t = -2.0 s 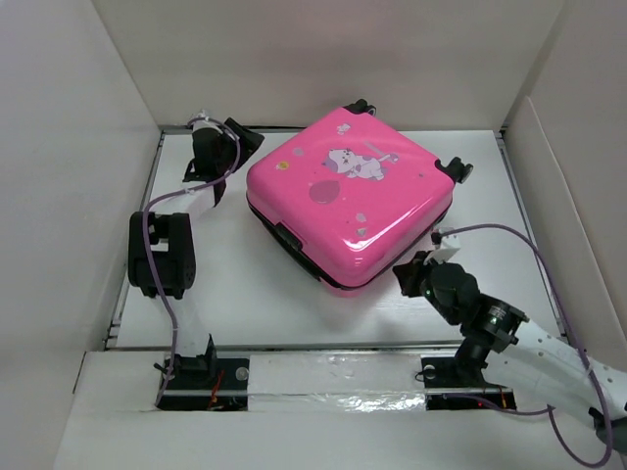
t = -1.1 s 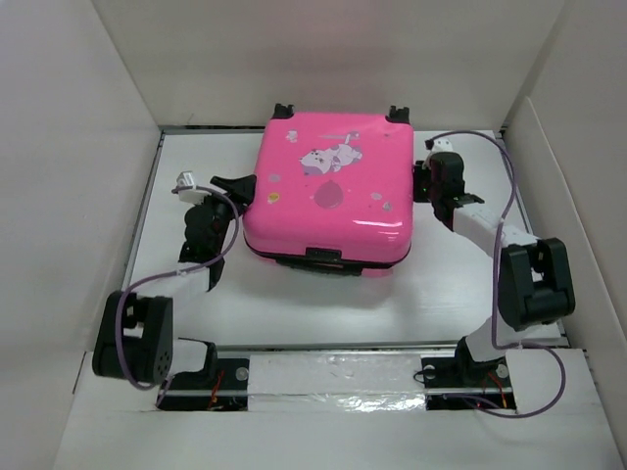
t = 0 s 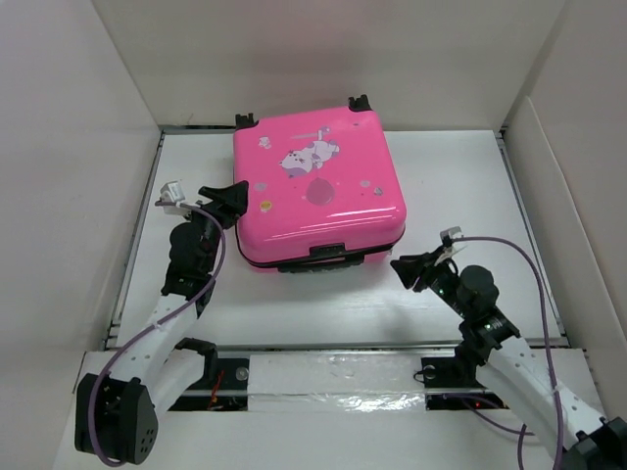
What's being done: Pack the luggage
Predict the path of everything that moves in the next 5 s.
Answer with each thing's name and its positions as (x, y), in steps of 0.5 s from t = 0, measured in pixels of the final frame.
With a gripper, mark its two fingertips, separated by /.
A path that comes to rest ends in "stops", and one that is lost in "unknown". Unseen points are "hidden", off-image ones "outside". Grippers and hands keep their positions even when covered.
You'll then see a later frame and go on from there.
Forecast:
pink hard-shell suitcase: (317, 189) (318, 189) (319, 188) (320, 186) (348, 190) (359, 198) (364, 206) (364, 208) (365, 208) (365, 209) (333, 192)
robot's left gripper: (230, 193)/(244, 181) (215, 202)/(230, 187) (218, 225)/(234, 212) (234, 234)/(244, 226) (277, 242)/(287, 237) (266, 247)/(284, 233) (259, 161)/(277, 142) (269, 152)/(286, 133) (272, 144)/(280, 130) (271, 145)/(275, 135) (213, 189)/(217, 178)
robot's right gripper: (392, 260)/(400, 256) (383, 252)/(394, 249) (386, 245)/(389, 244) (376, 250)/(376, 250) (306, 286)/(306, 286) (297, 285)/(297, 285) (318, 313)/(318, 313) (318, 313)/(318, 313) (319, 313)/(319, 313) (328, 311)/(328, 311) (375, 279)/(375, 279)

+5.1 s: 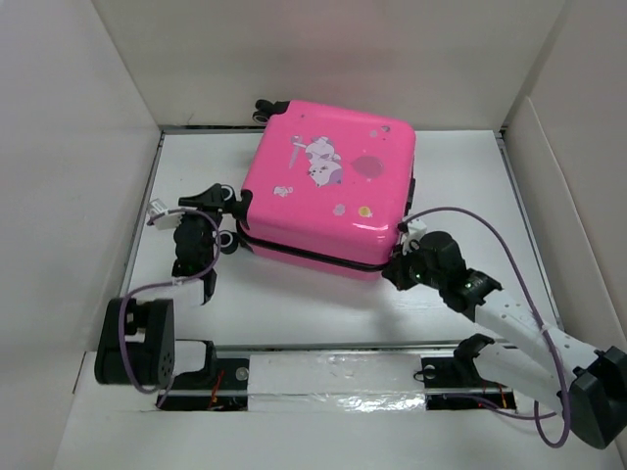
pink hard-shell suitcase: (328, 189) (309, 185) (320, 202) (323, 197) (331, 186) stops
robot's left gripper: (214, 196)/(219, 185) (213, 210)/(219, 202) (219, 203)/(223, 199) (250, 210)/(251, 209) (251, 215)/(261, 208) (220, 199)/(235, 178) (223, 178)/(237, 155) (226, 173)/(237, 153) (228, 164)/(235, 147) (227, 160)/(232, 144) (221, 161)/(226, 149)
robot's right gripper: (379, 273)/(379, 273) (359, 267)/(359, 267) (355, 309)/(355, 309) (322, 286)/(322, 286) (392, 250)/(392, 250) (367, 280)/(381, 270) (365, 283)/(379, 271) (365, 284)/(379, 271) (365, 285)/(381, 271) (368, 283)/(386, 270) (365, 276)/(382, 266)

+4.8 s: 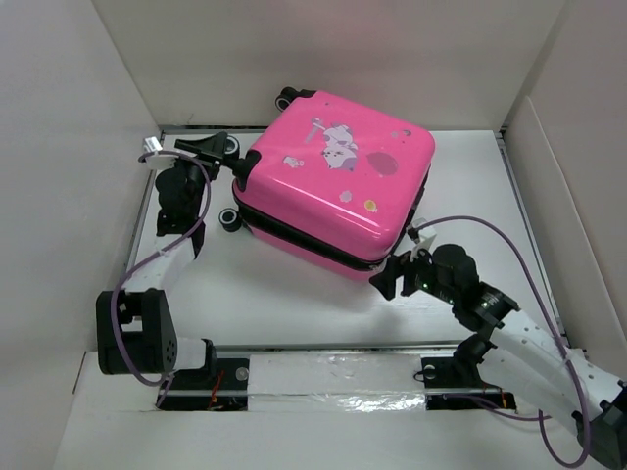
pink hard-shell suitcase: (333, 184) (334, 185) (334, 185) (333, 185) (338, 186) (351, 187) (361, 184) (373, 182) (378, 183) stops
robot's left gripper: (220, 144)/(224, 133) (221, 167)/(225, 155) (222, 172)/(227, 160) (221, 172)/(225, 161) (217, 180)/(222, 168) (256, 204)/(263, 195) (256, 202)/(263, 193) (304, 222)/(313, 218) (294, 222)/(303, 219) (298, 227)/(312, 222) (297, 236)/(312, 225)
robot's right gripper: (369, 279)/(389, 267) (363, 272)/(378, 265) (362, 273)/(371, 269) (362, 270)/(363, 270) (362, 283)/(362, 283) (408, 260)/(408, 260) (408, 256)/(408, 256) (298, 272)/(298, 272) (385, 244)/(385, 244) (383, 255)/(396, 251) (386, 258)/(393, 255)

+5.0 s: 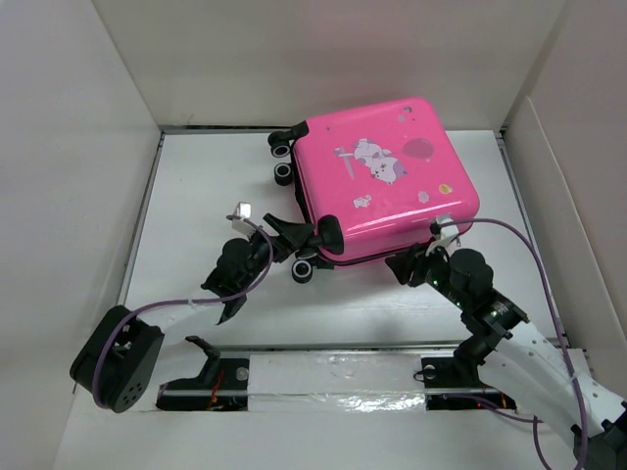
pink hard-shell suitcase: (379, 183) (379, 183) (379, 183) (379, 183) (379, 183) (379, 183) (378, 183) (368, 187) (351, 190) stops
robot's left gripper: (299, 235)/(313, 225) (293, 255)/(306, 237) (307, 260)/(312, 237) (309, 253)/(314, 228) (308, 242)/(313, 217) (311, 231)/(313, 218) (310, 221)/(312, 210) (291, 217)/(293, 206) (258, 207)/(258, 197) (260, 211)/(260, 200) (260, 212)/(260, 201)
robot's right gripper: (386, 258)/(395, 254) (372, 267)/(377, 264) (374, 262)/(379, 259) (375, 262)/(379, 259) (374, 263)/(379, 260) (374, 263)/(379, 260) (401, 254)/(401, 254) (421, 255)/(431, 257) (410, 252)/(415, 252) (403, 266)/(416, 266) (408, 262)/(420, 263)

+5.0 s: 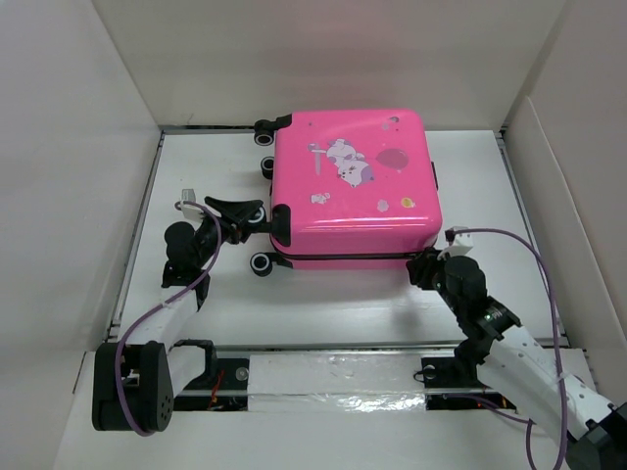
pink hard-shell suitcase: (350, 190) (344, 187) (339, 184) (336, 182) (345, 184) (369, 186) (382, 186) (395, 176) stops
robot's left gripper: (260, 212)/(260, 201) (261, 215)/(261, 204) (266, 217)/(268, 207) (239, 203)/(242, 192) (270, 216)/(274, 207) (298, 232)/(302, 226) (351, 238)/(358, 234) (361, 230)/(374, 227) (250, 178)/(271, 163) (258, 158)/(290, 161) (271, 157)/(300, 171)
robot's right gripper: (409, 261)/(420, 262) (416, 257)/(418, 257) (412, 254)/(412, 254) (382, 250)/(382, 250) (378, 256)/(378, 256) (326, 274)/(326, 274) (369, 254)/(369, 254) (380, 270)/(380, 270) (387, 265)/(393, 263) (380, 273)/(389, 267) (378, 274)/(387, 267)

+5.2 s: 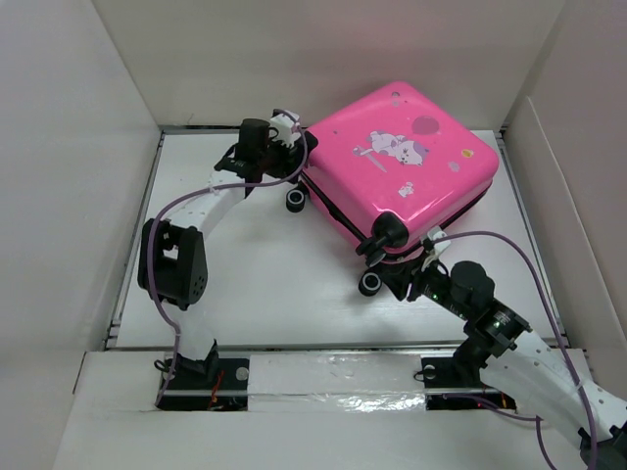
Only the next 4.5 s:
pink hard-shell suitcase: (395, 176) (393, 177) (383, 180) (368, 180) (364, 180) (318, 179) (315, 174) stops
robot's left gripper: (273, 157)/(302, 170) (288, 156)/(302, 165) (279, 189)/(294, 192) (271, 203)/(285, 200) (272, 204)/(284, 198) (230, 207)/(240, 199) (232, 204)/(241, 196) (236, 204)/(244, 195) stops
robot's right gripper: (378, 274)/(387, 267) (380, 271)/(391, 265) (387, 269)/(398, 265) (371, 272)/(387, 260) (391, 266)/(397, 265) (351, 268)/(364, 259) (372, 266)/(372, 266) (382, 246)/(392, 242) (383, 237)/(392, 231) (382, 234)/(391, 226)

